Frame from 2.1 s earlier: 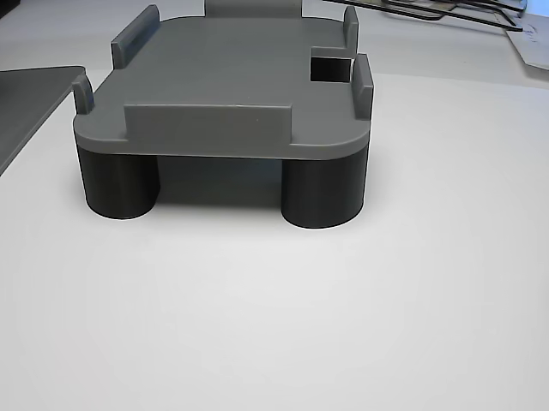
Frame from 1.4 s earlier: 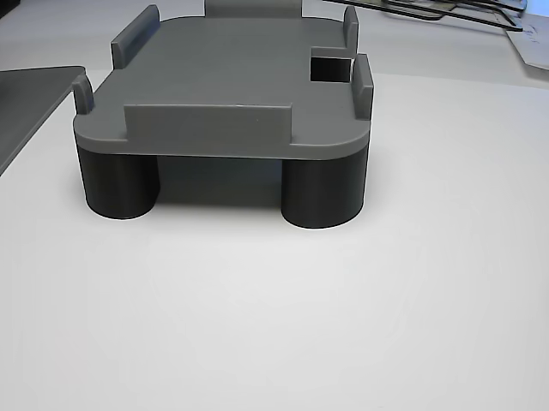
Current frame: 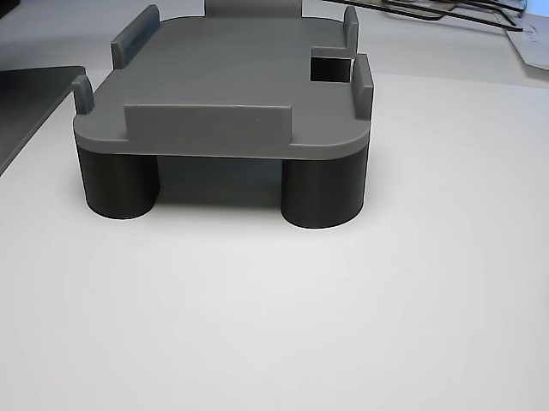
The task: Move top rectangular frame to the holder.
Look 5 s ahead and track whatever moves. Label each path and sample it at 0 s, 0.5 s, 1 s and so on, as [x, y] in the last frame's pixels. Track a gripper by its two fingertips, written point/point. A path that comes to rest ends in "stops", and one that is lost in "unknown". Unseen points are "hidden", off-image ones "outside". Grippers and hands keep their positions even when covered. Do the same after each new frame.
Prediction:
black rectangular frame with beige tape: hidden hidden hidden [239, 2] [236, 11] [232, 21] [231, 28] [230, 33] [229, 38] [230, 48] [232, 60]
black robot gripper: outside outside outside [113, 31]/[134, 27] [108, 44]/[130, 40] [104, 55]/[126, 51] [101, 60]/[124, 56] [100, 62]/[124, 58] [98, 65]/[125, 60] outside outside

